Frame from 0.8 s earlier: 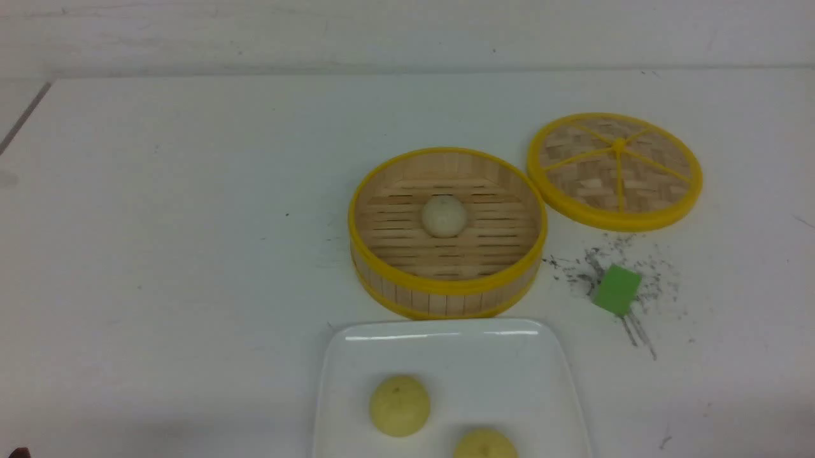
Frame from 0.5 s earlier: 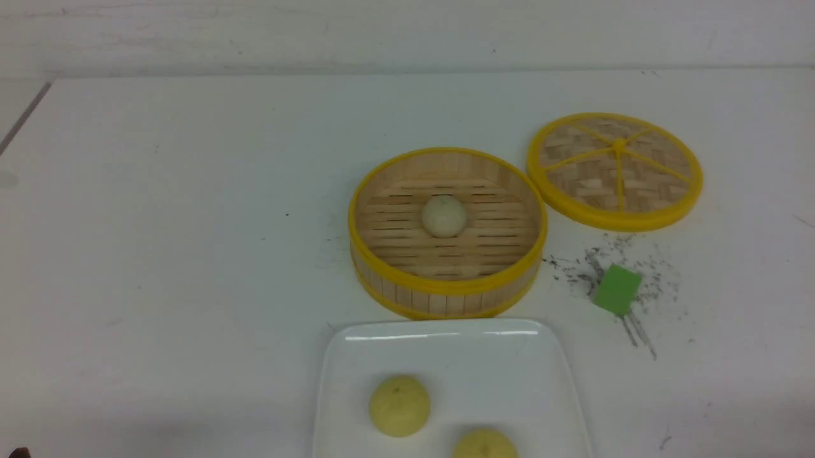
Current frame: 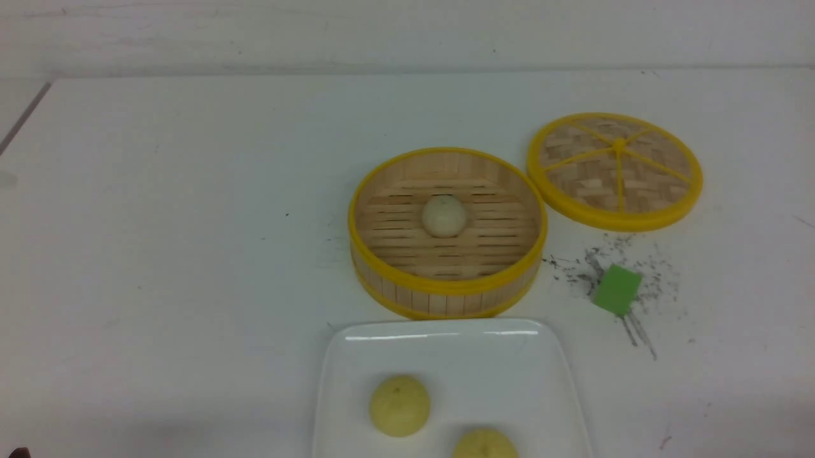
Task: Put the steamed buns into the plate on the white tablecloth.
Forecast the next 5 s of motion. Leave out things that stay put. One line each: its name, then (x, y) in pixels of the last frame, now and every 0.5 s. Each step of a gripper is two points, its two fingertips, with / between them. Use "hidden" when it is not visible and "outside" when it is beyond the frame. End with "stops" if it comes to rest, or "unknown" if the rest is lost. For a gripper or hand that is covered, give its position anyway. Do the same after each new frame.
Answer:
white steamed bun: (443, 216) (443, 216) (443, 216) (443, 216) (443, 216) (447, 217) (451, 218) (487, 175) (504, 371) (469, 388) (474, 385)
robot's right gripper: outside outside outside outside (633, 301)/(653, 299) (425, 237)/(466, 220) (428, 229)/(459, 213) (480, 132)/(483, 131) (495, 367)/(507, 359) (468, 393)/(519, 364) (574, 238)/(582, 232)

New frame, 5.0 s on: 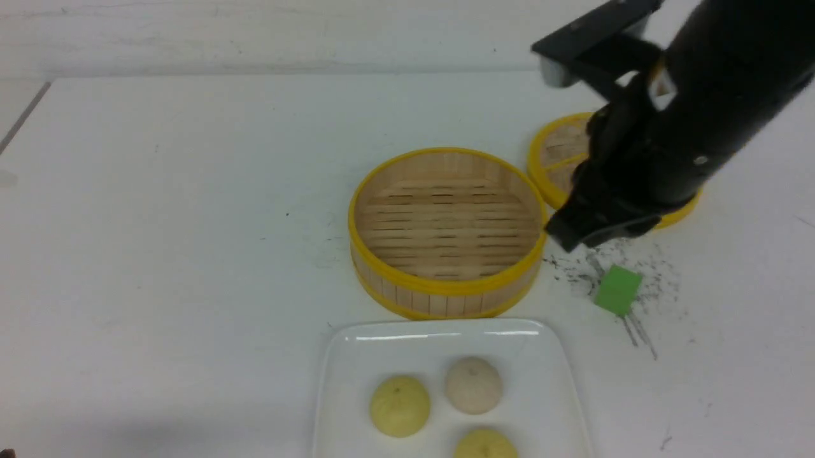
robot's right gripper: (574, 238)/(582, 232) outside outside outside outside outside outside stops

